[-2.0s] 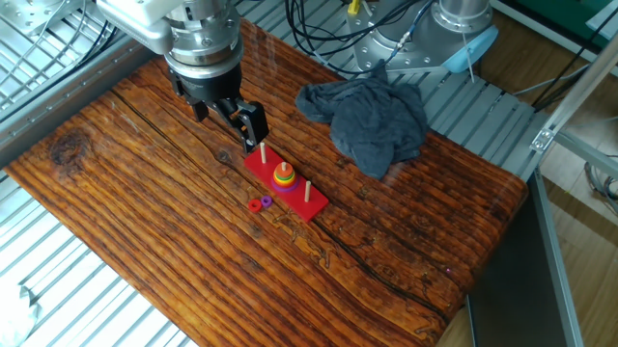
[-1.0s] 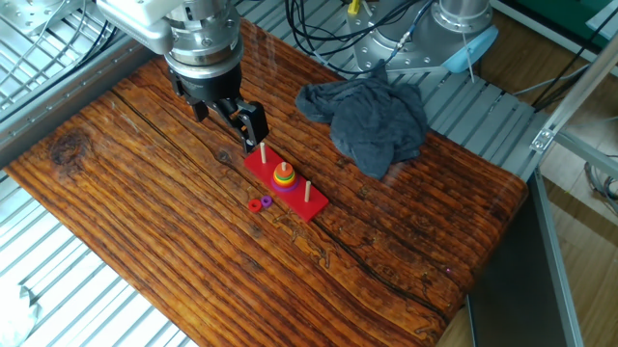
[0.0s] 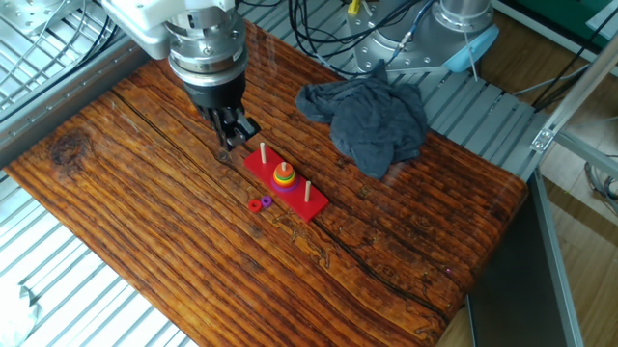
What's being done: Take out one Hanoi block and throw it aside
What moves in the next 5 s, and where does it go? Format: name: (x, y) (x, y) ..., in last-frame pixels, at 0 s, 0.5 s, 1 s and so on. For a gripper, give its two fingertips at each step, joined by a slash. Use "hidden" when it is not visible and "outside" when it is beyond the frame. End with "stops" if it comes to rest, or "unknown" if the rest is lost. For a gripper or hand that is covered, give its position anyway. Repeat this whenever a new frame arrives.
gripper: (229, 141)/(228, 141) (236, 147)/(235, 146) (246, 149)/(245, 148) (256, 151)/(255, 151) (269, 141)/(268, 141) (278, 137)/(278, 137) (276, 143)/(274, 141) (290, 152)/(280, 143) (290, 151)/(279, 141) (292, 152)/(279, 140) (291, 156)/(275, 143)

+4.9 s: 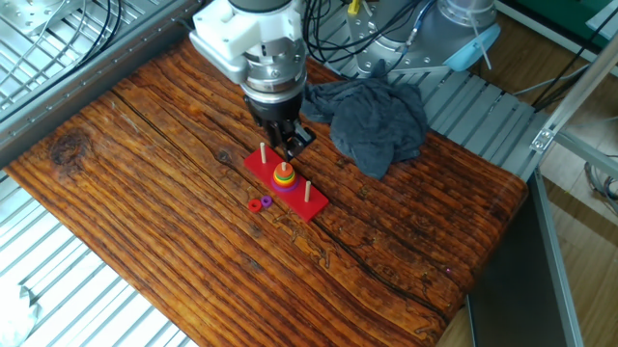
gripper: (291, 156)/(276, 143) (289, 160)/(272, 147) (294, 166)/(277, 152) (292, 169)/(274, 155) (295, 169)/(277, 156) (297, 168)/(278, 156) (292, 171)/(273, 159) (293, 172)/(275, 160) (293, 172)/(274, 160) (298, 170)/(279, 158) (298, 161)/(280, 148)

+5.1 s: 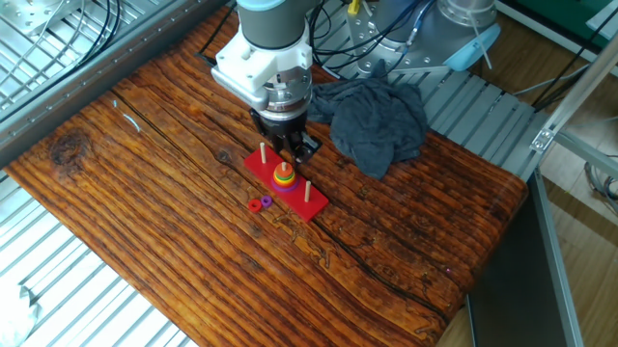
gripper: (298, 161)/(280, 149) (298, 168)/(280, 155) (294, 173)/(276, 160) (291, 174)/(276, 163) (290, 176)/(276, 164) (291, 176)/(275, 164) (291, 176)/(275, 165) (294, 176)/(279, 165) (295, 173)/(283, 164) (292, 168)/(286, 163) (292, 167)/(285, 161)

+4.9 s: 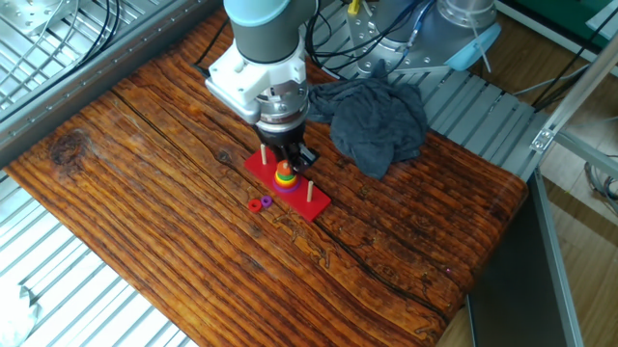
orange Hanoi ring: (285, 168) (283, 164) (277, 163) (266, 171) (249, 183) (241, 190) (235, 196) (231, 197) (236, 206) (238, 210) (238, 210)
gripper: (293, 167)/(286, 162) (291, 163)/(285, 158) (286, 162)/(280, 157) (274, 170)/(268, 165) (257, 182)/(252, 178) (245, 192)/(240, 189) (243, 198)/(233, 191) (242, 200)/(229, 191) (244, 201)/(226, 191) (245, 196)/(232, 189) (236, 181)/(234, 181)

